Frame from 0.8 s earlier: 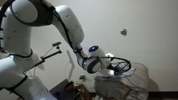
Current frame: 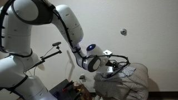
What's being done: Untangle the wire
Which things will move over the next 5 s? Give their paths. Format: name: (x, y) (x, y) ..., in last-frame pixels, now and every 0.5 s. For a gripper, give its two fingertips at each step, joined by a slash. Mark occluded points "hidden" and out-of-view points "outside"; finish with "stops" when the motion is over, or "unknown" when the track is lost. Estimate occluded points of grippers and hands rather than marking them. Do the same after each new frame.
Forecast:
black power cord: (116, 71) (114, 68) (113, 66) (112, 63) (111, 58) (112, 51) (116, 46) (115, 42) (114, 38) stops
gripper: (117, 69)/(108, 70) (115, 69)/(110, 69) (112, 68)/(111, 68) (106, 57)/(106, 57) (101, 50)/(100, 50) (100, 42)/(99, 43) (101, 24)/(100, 25) (98, 14)/(97, 16) outside outside outside

